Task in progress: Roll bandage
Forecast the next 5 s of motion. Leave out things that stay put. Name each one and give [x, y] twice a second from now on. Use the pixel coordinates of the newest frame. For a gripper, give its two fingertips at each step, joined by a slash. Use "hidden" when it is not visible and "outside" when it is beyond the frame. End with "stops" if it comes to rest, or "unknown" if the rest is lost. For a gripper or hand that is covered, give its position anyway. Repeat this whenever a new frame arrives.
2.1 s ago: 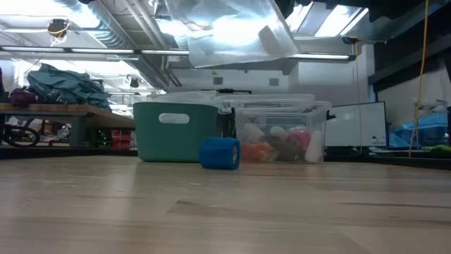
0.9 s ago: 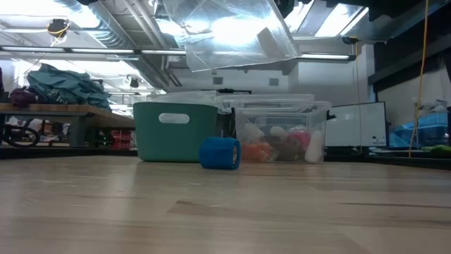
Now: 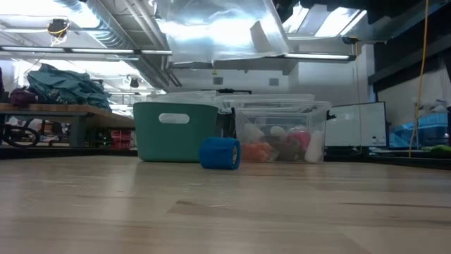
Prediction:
clear plastic bag: [221, 20] [241, 65] [230, 40] [221, 21] [221, 22] [221, 22] [220, 24] [215, 19] [209, 9] [207, 11] [206, 21]
robot's right gripper: outside [261, 1]/[259, 4] outside outside outside outside outside outside outside outside [277, 31]/[274, 34]

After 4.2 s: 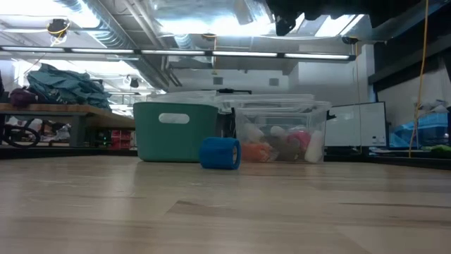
clear plastic bag: [208, 5] [207, 15] [206, 25] [204, 35] [208, 35] [211, 34] [211, 29] [207, 21] [203, 13] [204, 11] [209, 12]
robot's right gripper: outside outside/[262, 0] [272, 24]/[270, 27] [259, 22]/[258, 25] [261, 19]/[259, 22] outside outside outside outside outside outside

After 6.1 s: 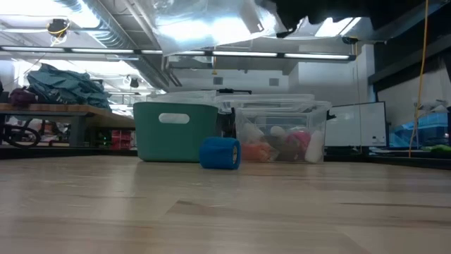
clear plastic bag: [207, 11] [206, 9] [205, 7] [205, 9] [205, 8] [205, 7] [205, 8] [204, 8] [206, 10] [208, 7] [211, 1]

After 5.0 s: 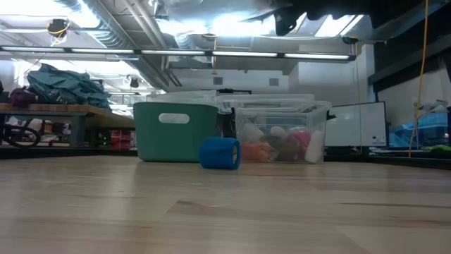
clear plastic bag: [211, 1] [206, 13] [193, 19] [200, 21] [203, 22] [203, 23] [204, 25] [205, 22] [205, 18] [206, 13] [207, 9]

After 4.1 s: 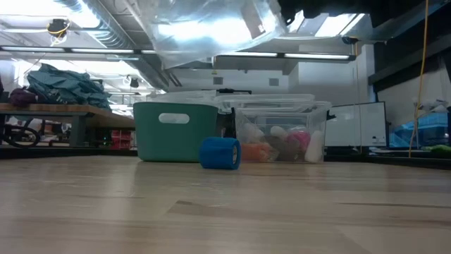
clear plastic bag: [205, 17] [206, 12] [207, 8] [204, 13] [200, 21] [199, 19] [198, 14] [198, 13] [200, 15] [203, 13] [202, 17]

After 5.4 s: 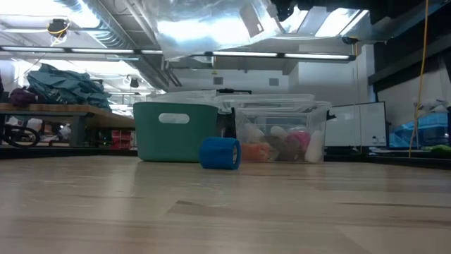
clear plastic bag: [206, 13] [195, 0] [181, 0] [173, 0] [173, 0] [181, 7] [195, 27] [207, 48] [230, 67] [250, 63] [267, 45]
robot's left gripper: outside outside outside outside outside outside outside outside outside [219, 56]/[222, 50] [194, 121]/[202, 114]
robot's right gripper: outside outside outside outside outside outside outside [246, 11]/[246, 12] [264, 34]/[264, 34] [295, 28]/[295, 28] [304, 11]/[304, 11]

